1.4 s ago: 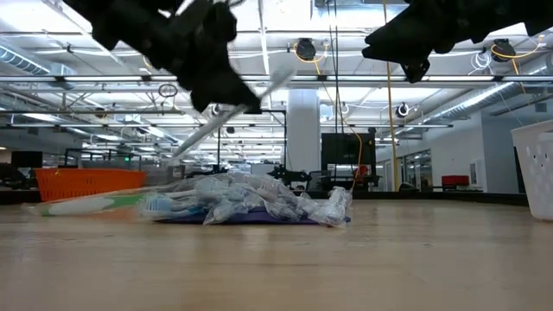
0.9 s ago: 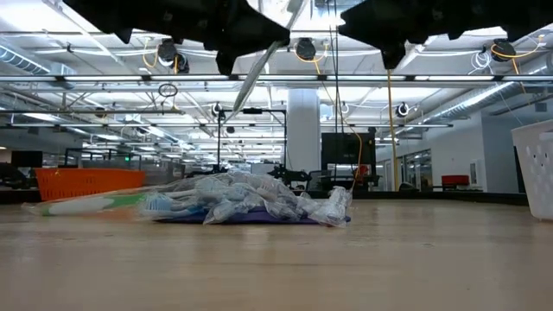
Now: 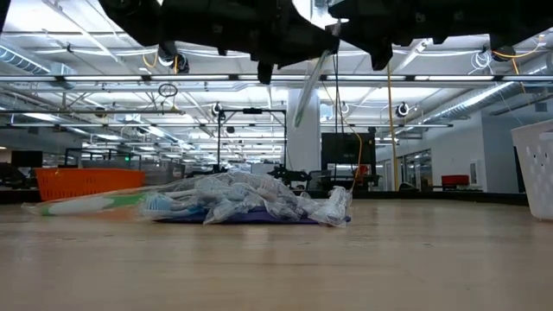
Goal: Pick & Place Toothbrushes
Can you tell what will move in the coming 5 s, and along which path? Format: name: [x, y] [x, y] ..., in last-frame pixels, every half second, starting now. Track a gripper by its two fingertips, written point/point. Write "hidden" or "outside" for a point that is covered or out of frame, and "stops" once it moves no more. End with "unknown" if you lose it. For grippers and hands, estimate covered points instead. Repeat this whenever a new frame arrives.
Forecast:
wrapped green and white toothbrush: [324, 57] [354, 41] [384, 25] hidden hidden hidden hidden hidden hidden hidden hidden
robot's left gripper: [337, 45]/[337, 42] [338, 44]/[340, 41] [330, 31]/[336, 13] [324, 42]/[330, 23] [323, 43]/[329, 25] [323, 44]/[329, 25] [323, 45]/[329, 26] [322, 46]/[329, 28] [322, 47]/[329, 29] [303, 85]/[309, 70] [192, 136]/[189, 129]
robot's right gripper: [329, 17]/[328, 31] [329, 28]/[329, 29] [350, 17]/[350, 18] outside outside outside outside outside outside outside [397, 30]/[394, 41]

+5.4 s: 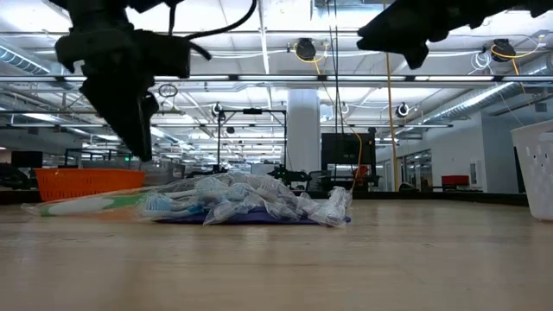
wrapped green and white toothbrush: [118, 200] [118, 200] [118, 200] [121, 200] [196, 107] [271, 36] [294, 34] [318, 33] [333, 34] [343, 36] [356, 34]
robot's left gripper: [150, 161]/[143, 157] [142, 191]/[136, 188] [128, 206]/[122, 205] [129, 203]/[129, 203] [201, 97]/[201, 97] [269, 44]/[269, 44] [317, 46]/[317, 46] [325, 42]/[326, 41] [327, 41]/[327, 40] [347, 44]/[348, 42] [345, 47]/[350, 37]
robot's right gripper: [360, 37]/[359, 45] [356, 42]/[357, 50] [356, 43]/[357, 50] [356, 43]/[357, 50] [360, 41]/[358, 50] [359, 23]/[357, 32] [351, 21]/[348, 34] [347, 15]/[345, 29] [346, 3]/[344, 19] [345, 12]/[344, 19] [348, 10]/[348, 11]

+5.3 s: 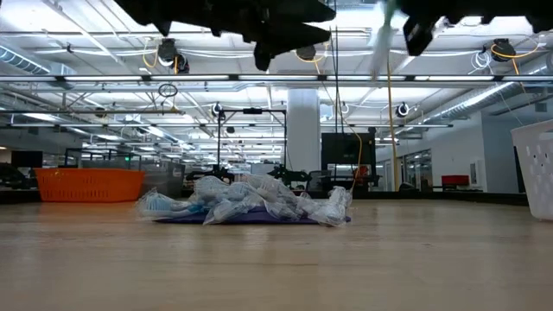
robot's left gripper: [329, 34]/[333, 15] [322, 39]/[326, 21] [322, 39]/[327, 20] [322, 39]/[327, 19] [322, 39]/[327, 20] [322, 39]/[327, 20] [322, 39]/[327, 20] [319, 50]/[324, 30] [283, 113]/[290, 97] [271, 148]/[280, 137] [235, 186]/[247, 179]
robot's right gripper: outside outside outside outside outside outside outside outside [411, 45]/[406, 60] [379, 90]/[379, 98] [378, 102]/[379, 108]

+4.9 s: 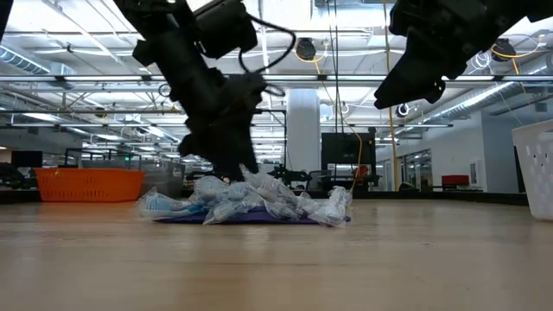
wrapped blue and white toothbrush: [205, 192] [202, 193] [204, 192] [204, 192] [204, 192] [202, 194] [212, 171] [256, 121] [294, 87] [301, 76] [296, 77]
robot's left gripper: [245, 180]/[257, 173] [201, 199]/[214, 195] [184, 184]/[196, 180] [172, 192]/[185, 188] [173, 199]/[188, 196] [198, 205]/[202, 204] [210, 153]/[210, 153] [242, 108]/[242, 108] [270, 70]/[270, 70] [281, 64]/[281, 64] [296, 60]/[296, 60]
robot's right gripper: [377, 99]/[378, 106] [380, 111]/[380, 117] [376, 107]/[376, 113] [375, 106]/[375, 112] [375, 106]/[375, 112] [376, 107]/[375, 112] [376, 107]/[376, 113] [357, 72]/[356, 82] [320, 74]/[320, 85] [304, 66]/[303, 79] [303, 66]/[303, 78]

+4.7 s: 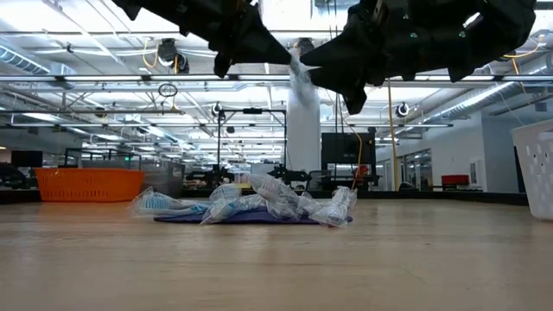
wrapped blue and white toothbrush: [299, 73] [294, 79] [289, 82] [287, 80] [363, 72] [459, 62] [536, 54] hidden hidden hidden hidden
robot's left gripper: [290, 62]/[290, 62] [299, 60]/[299, 60] [300, 57]/[300, 57] [298, 56]/[301, 51] [292, 53]/[295, 47] stops
robot's right gripper: [304, 66]/[303, 79] [303, 66]/[303, 77] [303, 75]/[303, 75] [305, 79]/[305, 79] [358, 66]/[358, 67] [468, 20]/[468, 20] outside outside outside outside outside

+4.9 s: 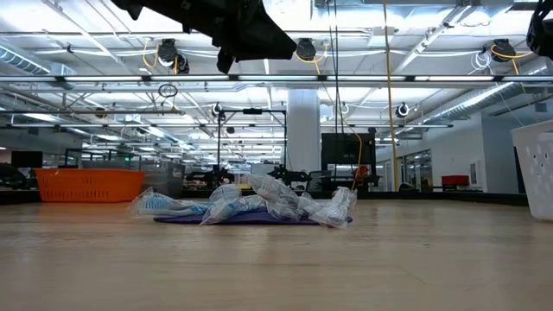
wrapped blue and white toothbrush: [221, 204] [221, 204] [221, 204] [221, 204] [221, 204] [221, 204] [245, 157] [280, 88] [312, 25] [331, 24] [361, 37]
robot's left gripper: [292, 54]/[295, 48] [292, 54]/[295, 48] [287, 65]/[291, 59] [233, 133]/[239, 128] [222, 184]/[230, 179] [216, 190]/[237, 177] [229, 205]/[247, 193] [247, 171]/[247, 171] [311, 24]/[311, 24] [329, 27]/[329, 27] [368, 41]/[368, 41]
robot's right gripper: outside outside outside [491, 2]/[479, 17] [481, 8]/[470, 21] [481, 10]/[470, 22] [481, 20]/[470, 31] [479, 23]/[468, 34] outside/[423, 10] outside/[381, 13] [366, 11]/[363, 25]

